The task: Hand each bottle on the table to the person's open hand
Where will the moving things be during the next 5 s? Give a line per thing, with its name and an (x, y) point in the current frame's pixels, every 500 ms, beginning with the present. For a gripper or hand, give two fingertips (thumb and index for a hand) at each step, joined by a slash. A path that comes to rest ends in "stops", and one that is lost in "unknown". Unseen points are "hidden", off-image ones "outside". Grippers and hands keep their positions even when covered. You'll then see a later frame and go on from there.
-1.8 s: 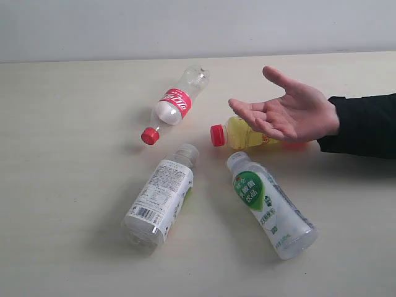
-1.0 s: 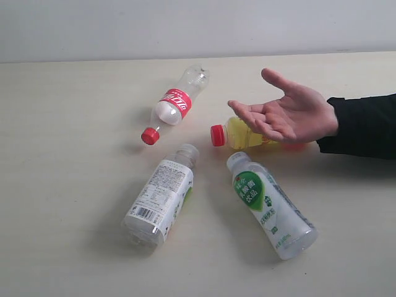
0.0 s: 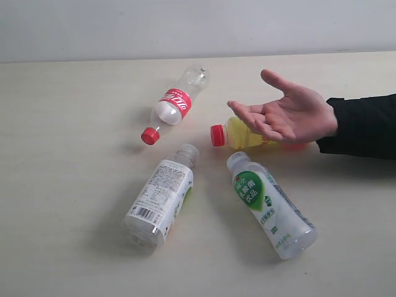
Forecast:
white bottle with green label: (271, 205) (271, 205) (271, 205) (271, 205) (271, 205) (271, 205) (271, 205) (272, 205) (273, 205) (277, 208) (297, 204)
robot's right gripper: outside (284, 50)/(284, 50) (354, 63)/(355, 62) (334, 148)/(334, 148) (302, 193)/(328, 182) (277, 211)/(309, 193) (261, 211)/(299, 192) (258, 220)/(294, 196) (252, 216)/(288, 193) (258, 223)/(287, 204) (270, 226)/(301, 206)

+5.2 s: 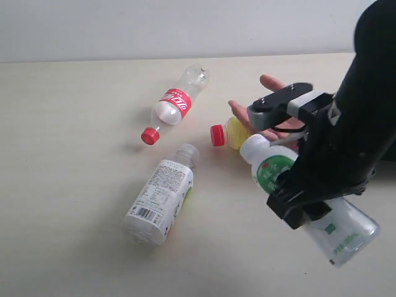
white bottle with green label: (308, 199) (316, 93) (295, 125) (295, 126) (295, 126) (290, 127) (288, 127) (288, 127) (309, 113) (341, 92) hidden
person's hand: (262, 79)/(230, 103) (268, 87)/(236, 116) (267, 94)/(234, 118) (269, 93)/(234, 116) (270, 91)/(235, 113) (273, 85)/(240, 105) (274, 83)/(242, 101) (275, 82)/(245, 100) (298, 63)/(270, 82) (331, 37)/(306, 54) outside
robot's right gripper: (286, 225)/(319, 202) (287, 113)/(326, 100) (276, 143)/(309, 128) (275, 142)/(310, 130) (274, 141)/(310, 130) (268, 149)/(312, 135) (268, 148)/(311, 133) (271, 117)/(319, 103) (387, 52)/(387, 52) outside outside

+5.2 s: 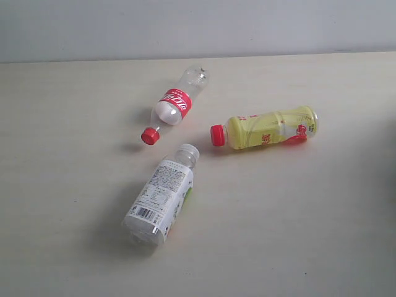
person's hand: outside outside outside outside (273, 77)/(235, 115) (271, 81)/(233, 120) (270, 84)/(231, 124) (270, 88)/(232, 125) (267, 97)/(235, 124) (263, 105)/(235, 123) (263, 109)/(236, 127)
robot's right gripper: outside outside outside outside outside outside outside outside (304, 37)/(304, 37) (275, 74)/(275, 50) (214, 99)/(211, 67)

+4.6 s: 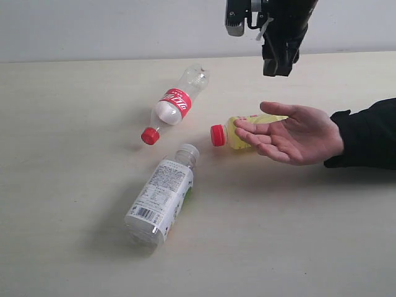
yellow bottle with red cap: (266, 128) (266, 128) (266, 128) (266, 128) (269, 128) (273, 129) (266, 112) (253, 84) (240, 66) (259, 78) (291, 113)
person's hand: (262, 106)/(235, 123) (263, 110)/(236, 128) (263, 111)/(238, 133) (264, 113)/(239, 138) (264, 114)/(241, 142) (265, 115)/(241, 145) (265, 116)/(240, 147) (263, 117)/(237, 147) (260, 118)/(234, 143) (266, 118)/(234, 140) (277, 115)/(236, 135)
robot's right gripper: (269, 76)/(270, 51) (208, 111)/(204, 78) (220, 133)/(214, 102) (225, 149)/(218, 120) (229, 154)/(222, 125) (229, 151)/(225, 132) (233, 147)/(228, 128) (210, 102)/(207, 80) (186, 48)/(202, 27) (198, 37)/(222, 20) (238, 65)/(265, 53)

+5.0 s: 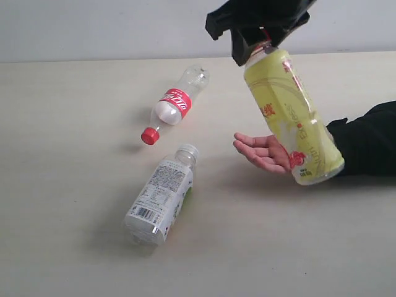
yellow bottle with red cap: (291, 113) (293, 127) (294, 141) (296, 147) (292, 150) (287, 149) hidden hidden hidden hidden hidden
person's hand: (277, 115)/(236, 135) (282, 116)/(237, 137) (287, 117)/(238, 139) (288, 117)/(243, 138) (284, 114)/(245, 137) (277, 104)/(244, 134) outside outside outside outside outside
robot's right gripper: (238, 65)/(265, 53) (258, 99)/(284, 90) (247, 104)/(272, 96) (250, 114)/(274, 105) (244, 115)/(280, 103) (245, 108)/(282, 94) (317, 34)/(317, 34) outside outside stops

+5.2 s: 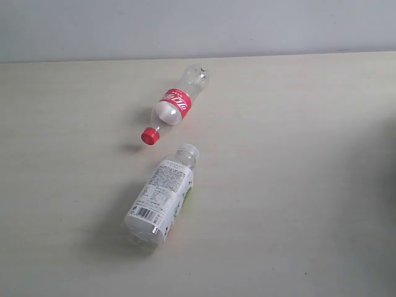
person's hand: outside outside (317, 26)/(268, 58) (266, 68)/(224, 108) (260, 77)/(223, 115) (256, 82)/(222, 119) stops

